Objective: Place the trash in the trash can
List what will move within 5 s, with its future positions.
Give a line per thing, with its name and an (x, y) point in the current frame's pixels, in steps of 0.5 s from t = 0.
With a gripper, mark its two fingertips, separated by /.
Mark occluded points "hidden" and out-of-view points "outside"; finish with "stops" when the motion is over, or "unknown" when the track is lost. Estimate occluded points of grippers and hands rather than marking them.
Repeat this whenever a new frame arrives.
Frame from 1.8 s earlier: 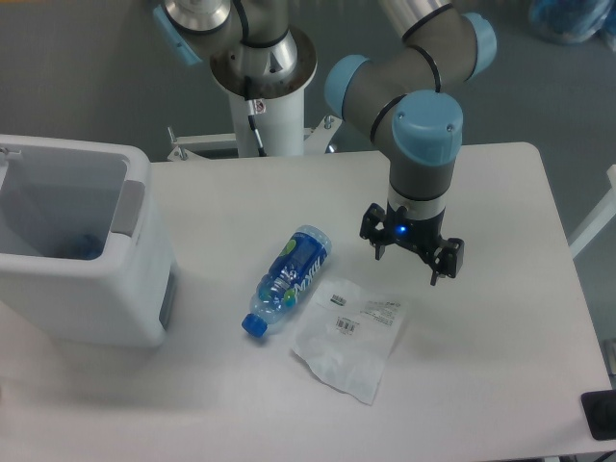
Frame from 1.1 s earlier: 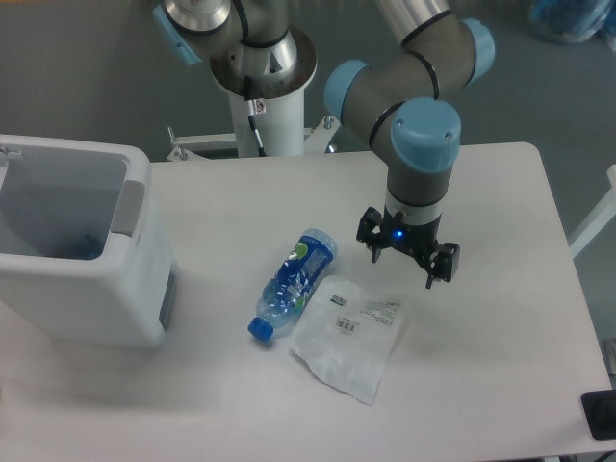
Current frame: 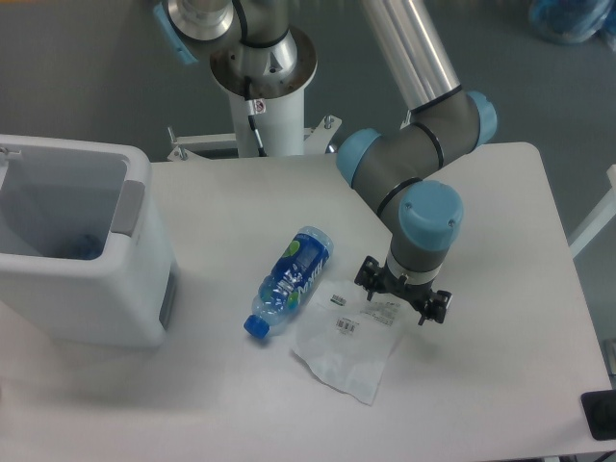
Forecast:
white plastic bag: (349, 337) (349, 337) (349, 337) (349, 337) (343, 347) (354, 357) (368, 368) (343, 348) (284, 274) (104, 184) (50, 159)
gripper: (421, 319)/(374, 296) (411, 320)/(365, 297) (410, 319)/(364, 297) (408, 320)/(363, 298) (390, 308)/(390, 308) (396, 309)/(396, 309) (397, 319)/(397, 319) (372, 311)/(372, 311) (283, 256)/(283, 256) (152, 167)/(152, 167) (118, 149)/(118, 149)

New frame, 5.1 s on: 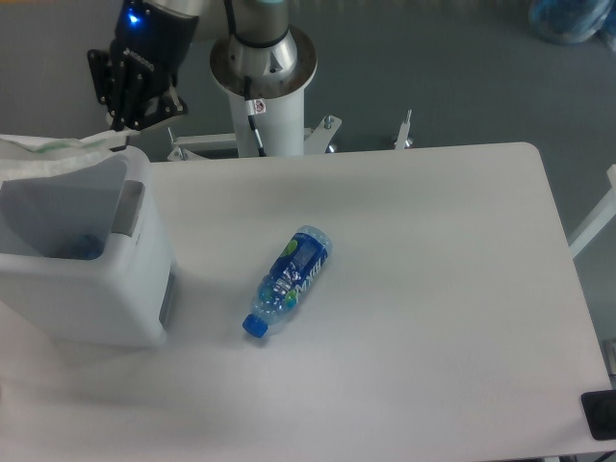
white plastic bag: (48, 157) (43, 157) (53, 190) (65, 220) (75, 246) stops
gripper: (117, 147)/(117, 147) (100, 149)/(100, 149) (115, 168)/(115, 168) (137, 177)/(87, 138) (149, 181)/(97, 142) (282, 225)/(224, 195) (324, 290)/(269, 261) (306, 313)/(259, 285) (288, 324)/(244, 297) (285, 337)/(241, 311) (280, 342)/(237, 316)

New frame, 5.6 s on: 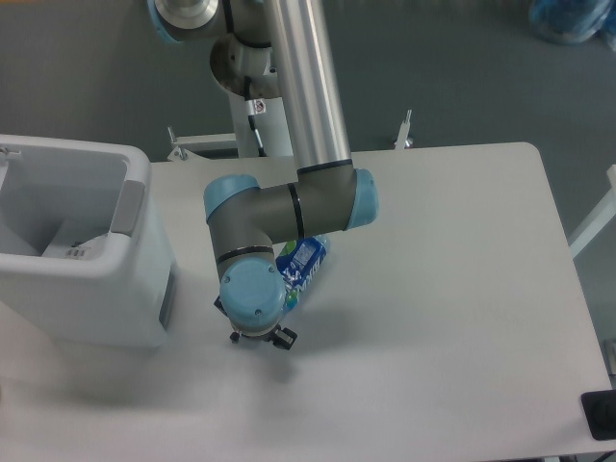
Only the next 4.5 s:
blue plastic bottle: (290, 280) (293, 281) (283, 310) (229, 297) (133, 245) (46, 195) (49, 199) (64, 220) (60, 241) (60, 241)
gripper: (263, 334)/(249, 325) (262, 335)/(253, 330) (258, 373)/(248, 368) (212, 349)/(198, 342) (70, 267)/(57, 256) outside outside outside (187, 252)/(120, 192) (339, 289)/(280, 253)

